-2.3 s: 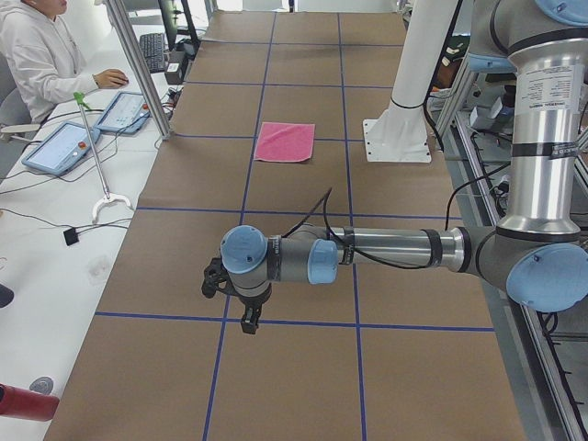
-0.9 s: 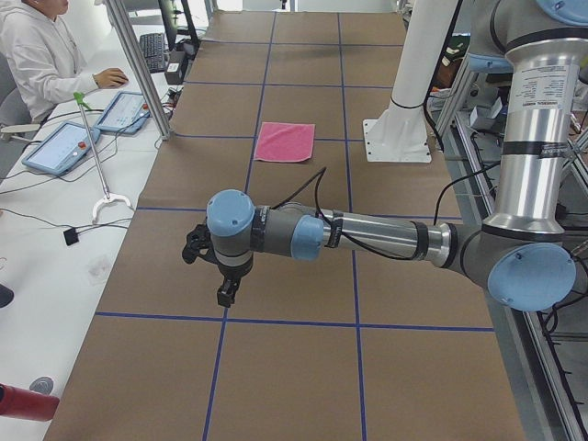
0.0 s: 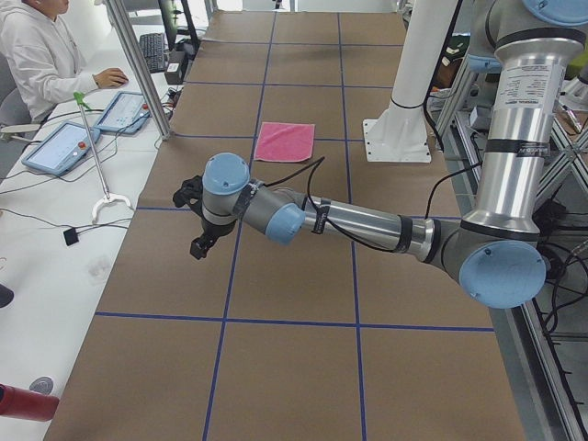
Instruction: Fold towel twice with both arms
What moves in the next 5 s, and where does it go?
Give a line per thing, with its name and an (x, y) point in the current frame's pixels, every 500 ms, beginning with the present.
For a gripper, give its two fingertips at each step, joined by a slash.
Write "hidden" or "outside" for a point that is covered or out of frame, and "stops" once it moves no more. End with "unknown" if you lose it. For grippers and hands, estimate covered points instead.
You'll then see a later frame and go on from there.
robot's left gripper: (203, 254)/(226, 231) (225, 216)/(240, 193) (258, 189)/(261, 166) (289, 169)/(287, 148) (305, 160)/(300, 140) (307, 160)/(303, 144) (307, 162)/(303, 151) (307, 161)/(306, 156) stops
robot's right gripper: (280, 13)/(277, 5) (279, 23)/(279, 17) (280, 41)/(282, 37) (287, 54)/(293, 51) (294, 70)/(301, 68) (296, 74)/(304, 73) (297, 75)/(305, 74) (297, 75)/(305, 74) (297, 75)/(305, 74) (297, 76)/(306, 75) (302, 83)/(309, 81)

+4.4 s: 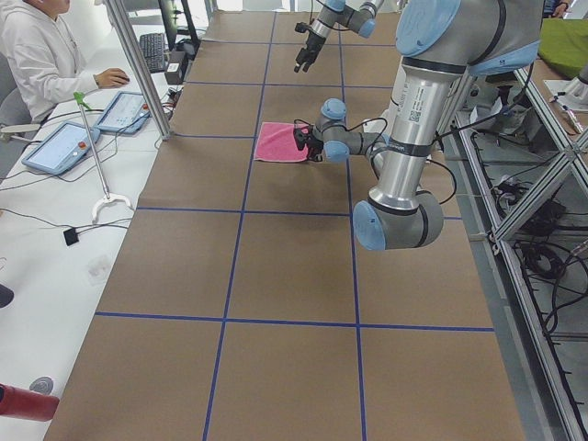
robot's right gripper: (297, 75)/(305, 74) (301, 80)/(308, 79) (303, 94)/(312, 93) (305, 110)/(315, 108) (304, 117)/(314, 115) (304, 123)/(313, 120) stops

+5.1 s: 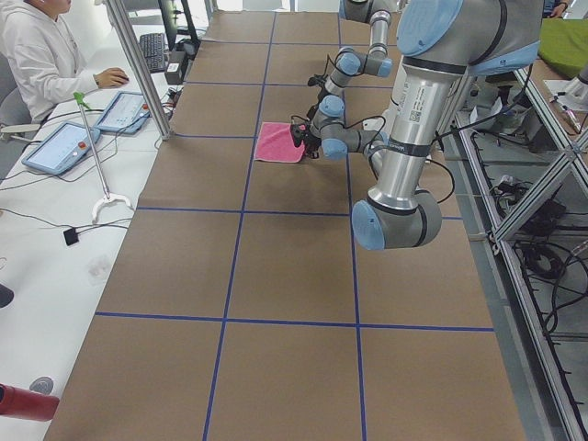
robot's left gripper: (305, 155)/(305, 155) (305, 156)/(304, 156) (304, 155)/(304, 155) (304, 155)/(304, 155) (304, 155)/(304, 155) (304, 155)/(304, 155) (304, 155)/(304, 155) (304, 155)/(304, 155) (304, 155)/(304, 154) (305, 150)/(305, 149) (310, 139)/(310, 139)
robot's right gripper: (308, 126)/(315, 123) (308, 127)/(314, 124) (308, 128)/(313, 125) (309, 128)/(312, 126) (309, 128)/(312, 126) (309, 128)/(312, 126) (310, 128)/(312, 126) (311, 128)/(314, 127) (312, 127)/(313, 127) (312, 116)/(312, 116) (314, 105)/(314, 105)

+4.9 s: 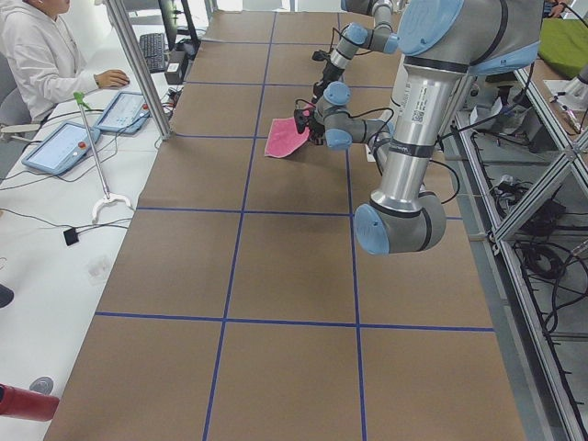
robot's left gripper: (309, 141)/(309, 140) (310, 139)/(310, 139) (304, 140)/(304, 140) (295, 141)/(295, 141) (288, 144)/(288, 143) (286, 143)/(286, 143) (282, 143)/(282, 143) (280, 146)/(280, 146) (278, 148)/(278, 148) stops
robot's right gripper: (314, 106)/(314, 106) (314, 106)/(314, 106) (306, 110)/(307, 110) (301, 110)/(301, 110) (296, 110)/(296, 110) (293, 110)/(293, 110) (288, 111)/(288, 111) (285, 114)/(286, 113) (285, 115)/(285, 115) stops

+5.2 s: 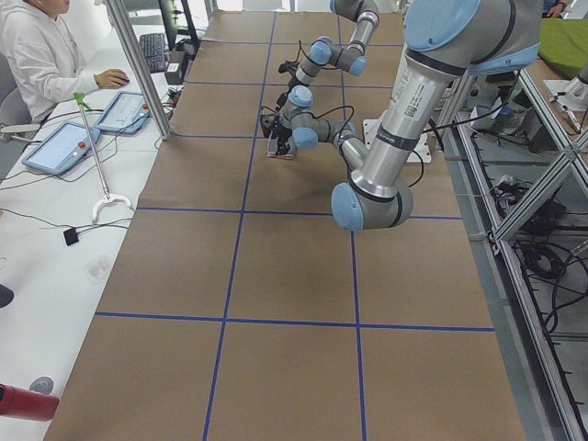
robot's left gripper: (277, 154)/(273, 140) (277, 149)/(274, 131) (277, 141)/(274, 121) (276, 144)/(275, 124) (278, 158)/(279, 139) (283, 160)/(283, 142) (289, 158)/(285, 144) (291, 158)/(284, 145) (293, 160)/(286, 148) stops
robot's right gripper: (278, 113)/(288, 108) (273, 104)/(281, 97) (266, 95)/(271, 91) (263, 90)/(266, 84) (262, 76)/(261, 67) (262, 65)/(259, 55) stops

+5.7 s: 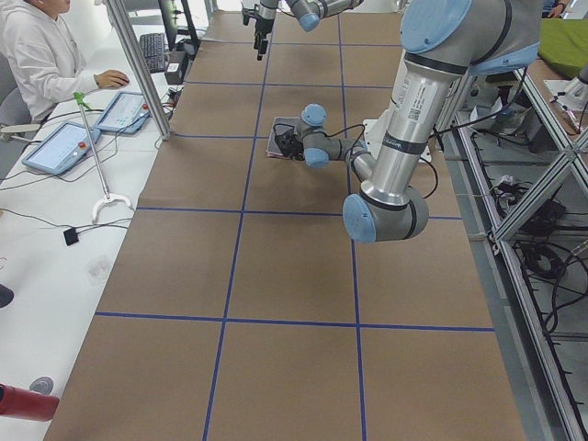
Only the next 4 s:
pink towel with grey back: (283, 138) (283, 138) (283, 138) (282, 139) (286, 153) (288, 153) (290, 153) (290, 149) (290, 145)
robot's left gripper: (292, 157)/(290, 154) (292, 157)/(290, 153) (291, 154)/(291, 154) (289, 155)/(289, 154) (294, 168)/(293, 168) (294, 167)/(294, 167) (293, 153)/(292, 153) (294, 139)/(294, 138) (294, 131)/(294, 130)

